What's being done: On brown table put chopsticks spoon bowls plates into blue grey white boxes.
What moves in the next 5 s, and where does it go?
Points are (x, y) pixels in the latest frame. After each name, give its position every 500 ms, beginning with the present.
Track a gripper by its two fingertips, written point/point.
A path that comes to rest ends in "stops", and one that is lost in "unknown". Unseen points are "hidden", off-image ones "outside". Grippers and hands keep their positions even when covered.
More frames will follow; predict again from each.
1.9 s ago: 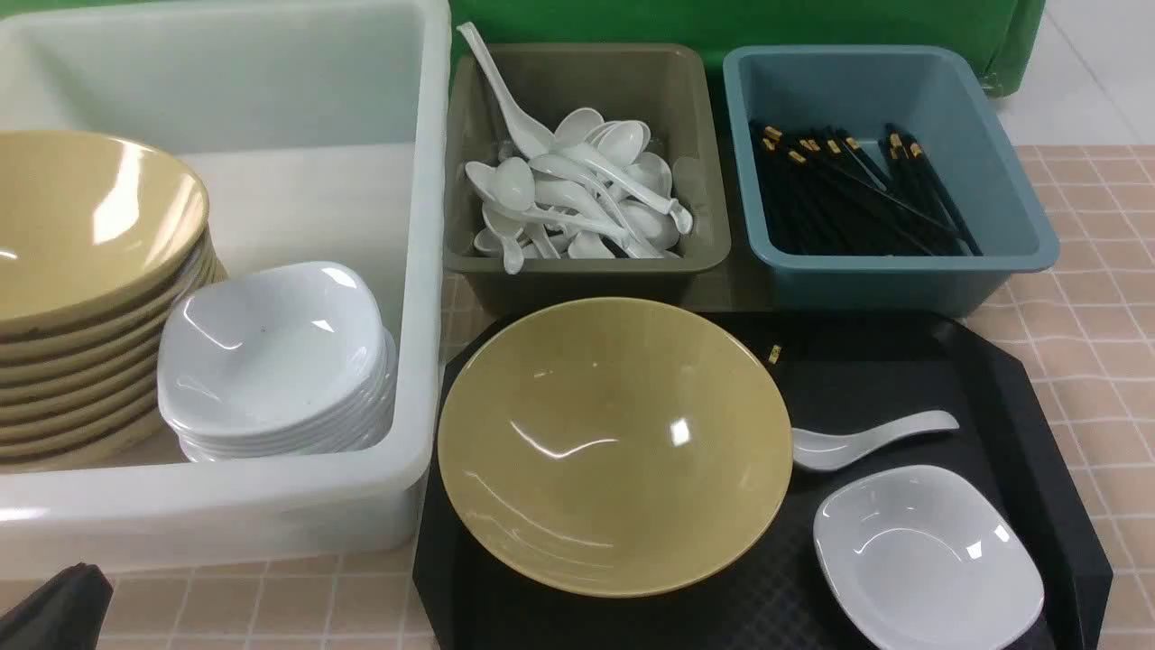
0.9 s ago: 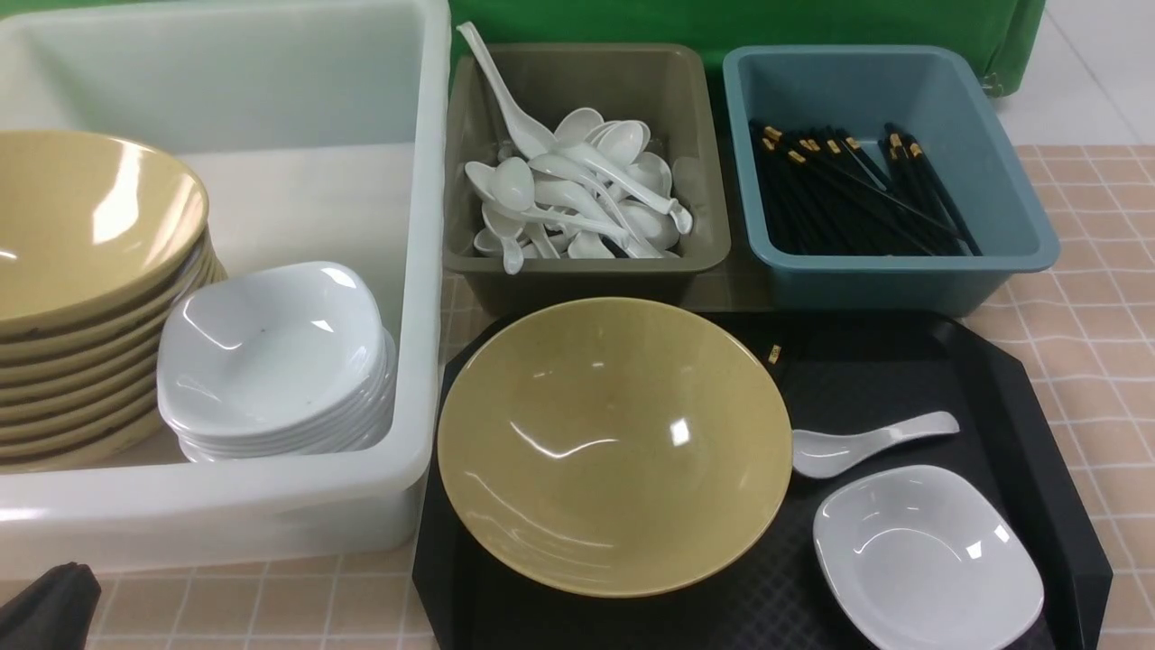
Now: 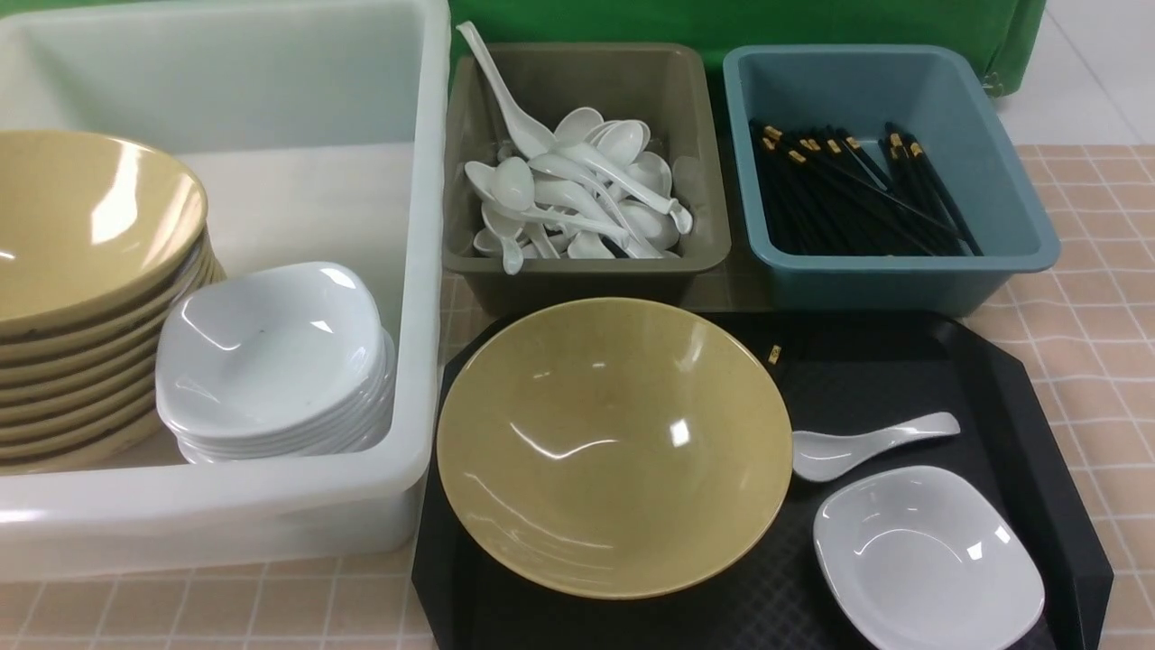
large tan bowl: (615, 446) (615, 446) (615, 446) (615, 446) (655, 464) (655, 464) (649, 428) (552, 243) (161, 89) (90, 154) (32, 206)
robot's left gripper: outside outside (408, 273)/(409, 273) (645, 421)/(646, 421) (840, 475)/(841, 475) (544, 290)/(599, 325) (542, 378)/(560, 391) (438, 98)/(439, 99) outside outside outside
robot's right gripper: outside outside outside (1118, 526)/(1123, 522) (1119, 520)/(1126, 516) (1119, 518)/(1128, 513) (1118, 519)/(1129, 513) (1117, 521)/(1129, 514) (1115, 522)/(1130, 514) (1115, 522)/(1130, 513) (1107, 529)/(1130, 517)

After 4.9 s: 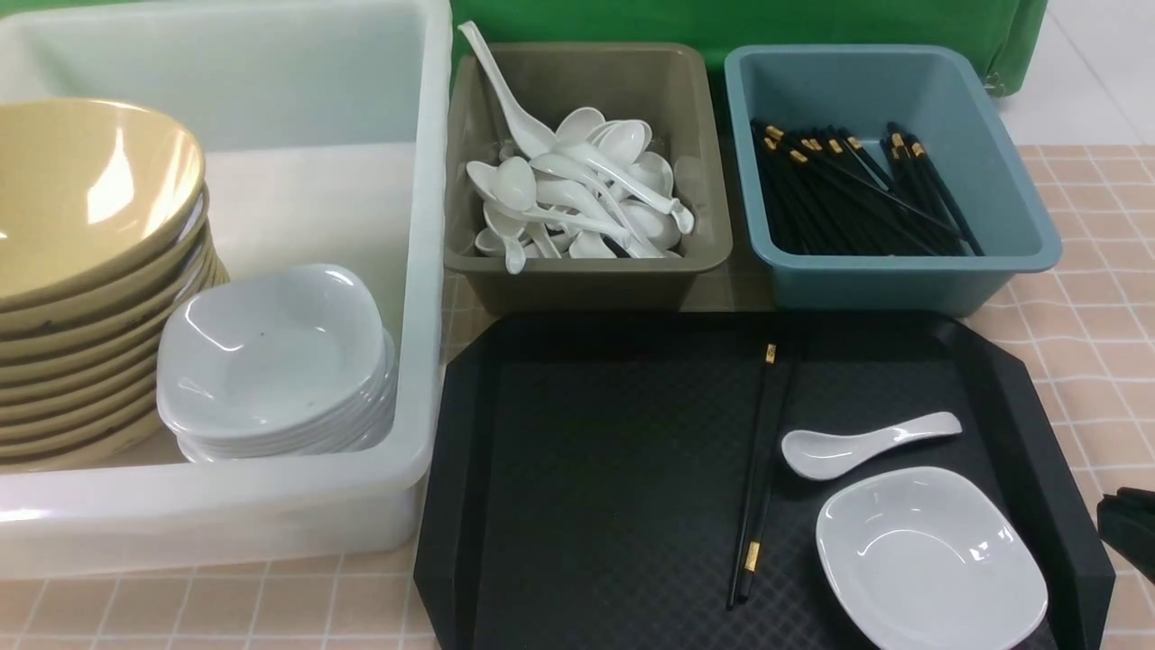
small white square dish: (928, 560) (928, 560) (781, 459) (598, 333) (376, 251) (265, 335) (262, 349) stops
white soup spoon: (866, 444) (866, 444) (866, 444) (866, 444) (866, 444) (866, 444) (866, 444) (869, 444) (808, 324) (694, 193) (585, 197)
robot's left gripper: outside (245, 113)/(246, 113) outside outside outside stops
robot's right gripper: (1115, 520)/(1132, 510) (994, 541)/(1062, 514) (950, 540)/(981, 532) (933, 322)/(943, 320) (457, 204)/(467, 201) (342, 238)/(384, 227) (703, 251)/(739, 223) (782, 460)/(826, 433) (789, 447)/(803, 439) (581, 27)/(598, 18) (518, 157)/(558, 131)

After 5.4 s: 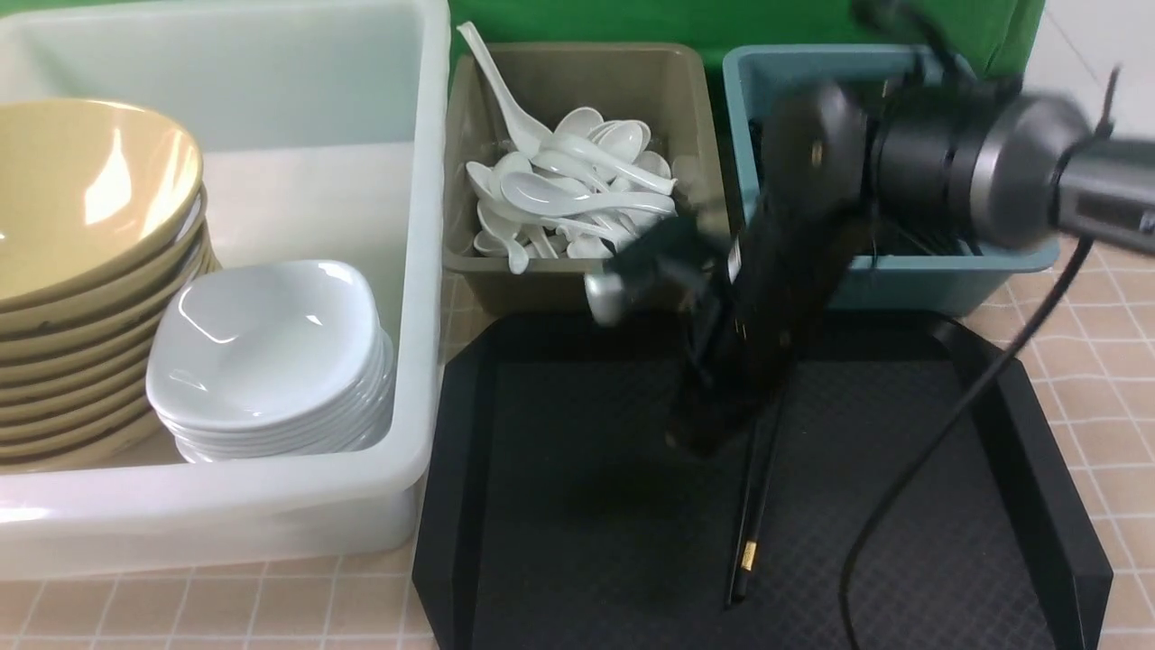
black chopstick with gold band: (753, 468) (770, 471) (799, 477) (799, 478) (794, 484) (787, 498) (787, 498) (781, 499) (769, 458) (799, 314) (856, 196)
black chopstick with gold band: (767, 468) (781, 474) (807, 480) (806, 481) (803, 482) (807, 495) (807, 495) (810, 492) stops
robot's right gripper: (691, 427)/(694, 424) (760, 532)/(763, 529) (871, 477)/(876, 473) (773, 465)/(818, 446) (797, 492)/(810, 482) (801, 459)/(804, 456) (805, 519)/(817, 508) (783, 525)/(796, 515) (775, 511)/(781, 506) (766, 239)/(772, 234) (814, 154)/(849, 141)

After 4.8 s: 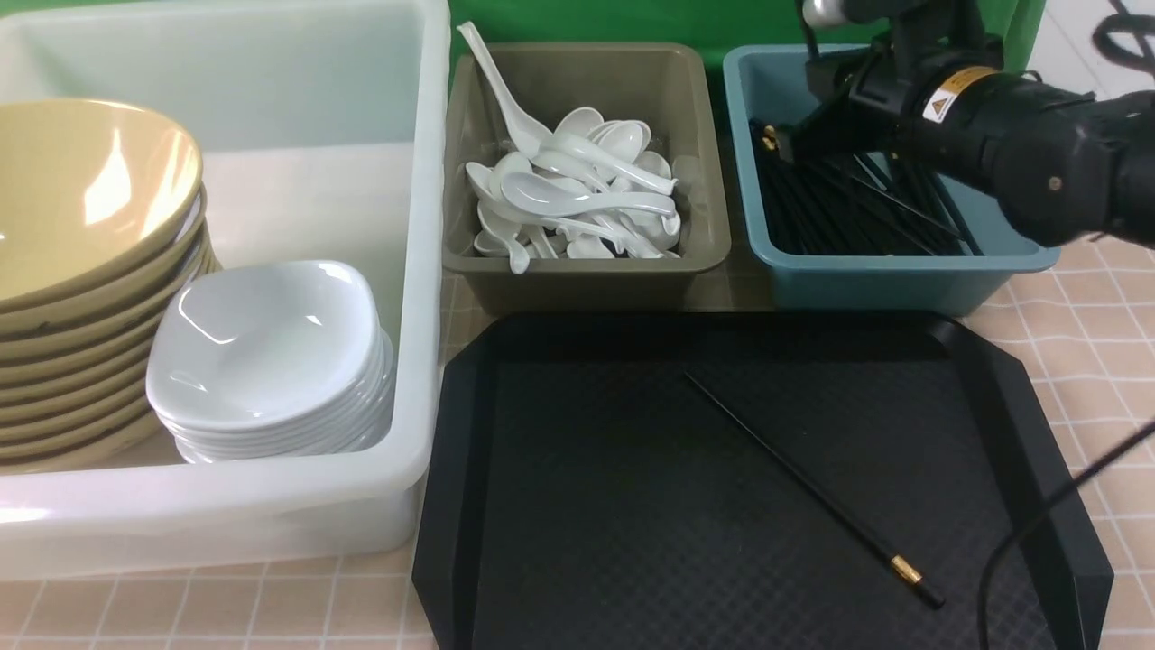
black chopstick with gold band: (814, 487) (814, 487) (814, 487) (787, 357) (856, 99) (864, 191) stops
robot's right gripper: (812, 79)/(825, 73) (856, 325)/(899, 306) (811, 500)/(841, 479) (768, 342)/(775, 336) (834, 1)/outside outside (1112, 574)/(1118, 570) outside outside stops

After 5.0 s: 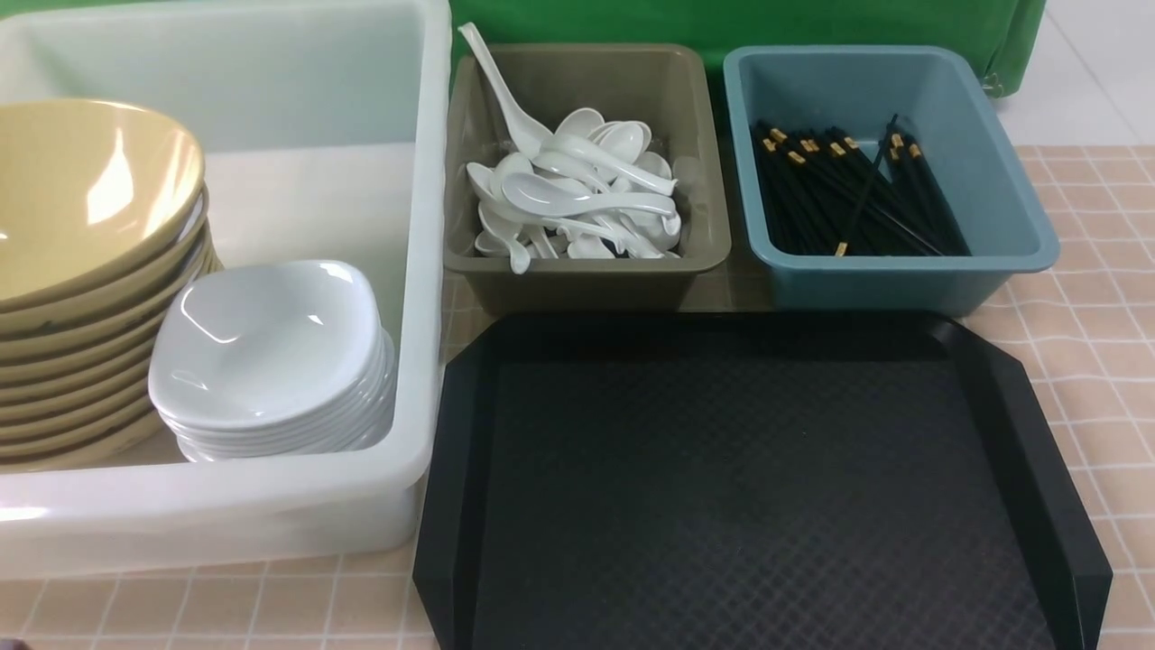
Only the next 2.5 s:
robot's left gripper: outside (80, 587)/(82, 587) stops

